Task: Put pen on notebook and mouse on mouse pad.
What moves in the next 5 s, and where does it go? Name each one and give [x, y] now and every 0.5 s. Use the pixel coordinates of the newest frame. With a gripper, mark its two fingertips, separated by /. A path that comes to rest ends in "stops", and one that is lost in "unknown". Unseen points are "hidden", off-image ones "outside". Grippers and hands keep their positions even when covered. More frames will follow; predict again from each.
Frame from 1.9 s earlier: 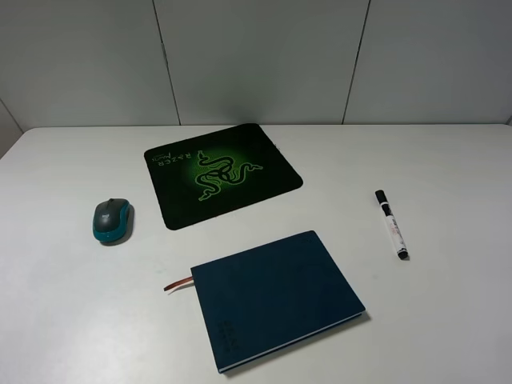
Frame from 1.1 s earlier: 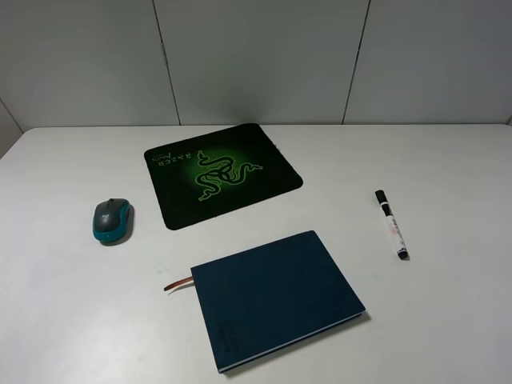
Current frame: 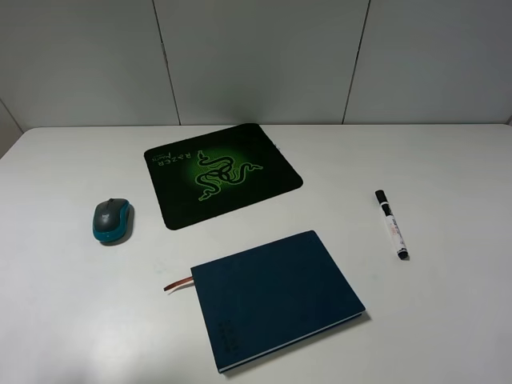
teal and grey computer mouse: [111, 221] [111, 221] [111, 221] [111, 221] [111, 221] [111, 221] [110, 221] [109, 220] [105, 215] [89, 170] [119, 146]
left gripper: outside outside [6, 207]/[66, 200] [27, 220]/[96, 214] [56, 220]/[117, 213] [73, 227]/[132, 221] [80, 228]/[130, 224] [85, 227]/[127, 226] [85, 222]/[123, 221] [66, 178]/[109, 178] [94, 151]/[137, 154]

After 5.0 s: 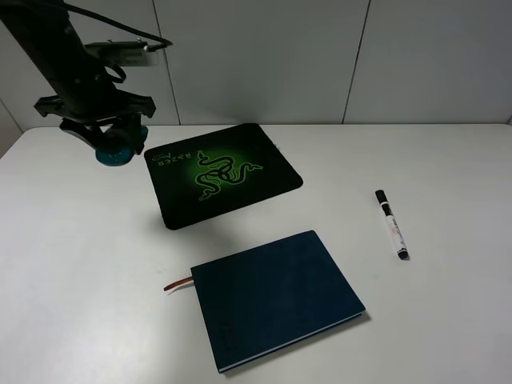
teal and grey computer mouse: [122, 144] [170, 148] [199, 149] [208, 156] [211, 161] [212, 164] stops
left gripper: [97, 149]/[139, 153] [148, 151]/[185, 157] [180, 152]/[213, 158] [189, 158]/[221, 164] [189, 161]/[224, 169] [180, 159]/[231, 170] [172, 141]/[225, 151] [134, 109]/[194, 121] [45, 112]/[117, 130] outside outside

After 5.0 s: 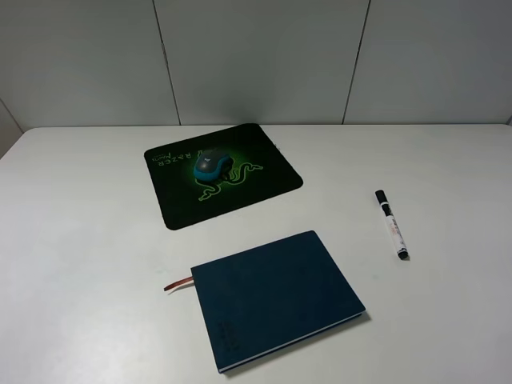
right gripper: outside outside outside outside outside outside outside outside [462, 190]/[510, 187] [417, 186]/[486, 182] [389, 206]/[447, 202]

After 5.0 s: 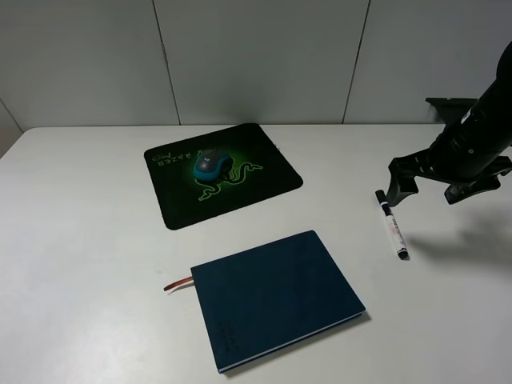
white marker pen with black cap: [392, 225] [392, 225] [392, 225] [392, 225] [392, 225] [393, 225] [394, 223] [400, 204] [376, 219] [352, 233] [322, 255]
right gripper: [390, 205]/[449, 201] [376, 216]/[432, 212] [368, 227]/[421, 222] [368, 231]/[420, 226] [374, 232]/[415, 227] [388, 233]/[403, 231] [391, 232]/[402, 229] [395, 214]/[408, 212] [370, 227]/[384, 225] [345, 241]/[360, 238] [316, 264]/[331, 260]

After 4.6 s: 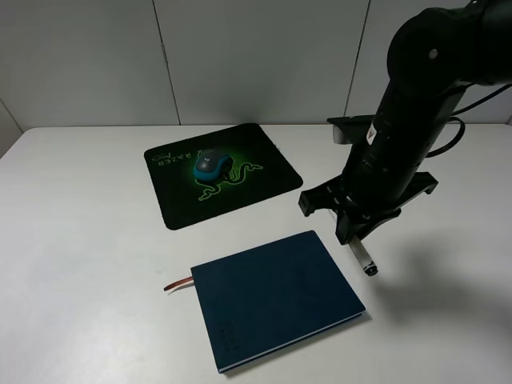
white marker pen with black cap: [350, 235] [319, 257] [288, 279] [268, 282] [270, 287] [274, 289] [278, 289] stops
right gripper: [342, 242]/[357, 239] [312, 267]/[327, 263] [282, 291]/[298, 287] [264, 295]/[280, 291] [266, 300]/[282, 296] [257, 304]/[293, 294] [242, 309]/[310, 289] [250, 278]/[318, 252] [267, 249]/[336, 217] [325, 242]/[403, 219] [392, 278]/[464, 252]

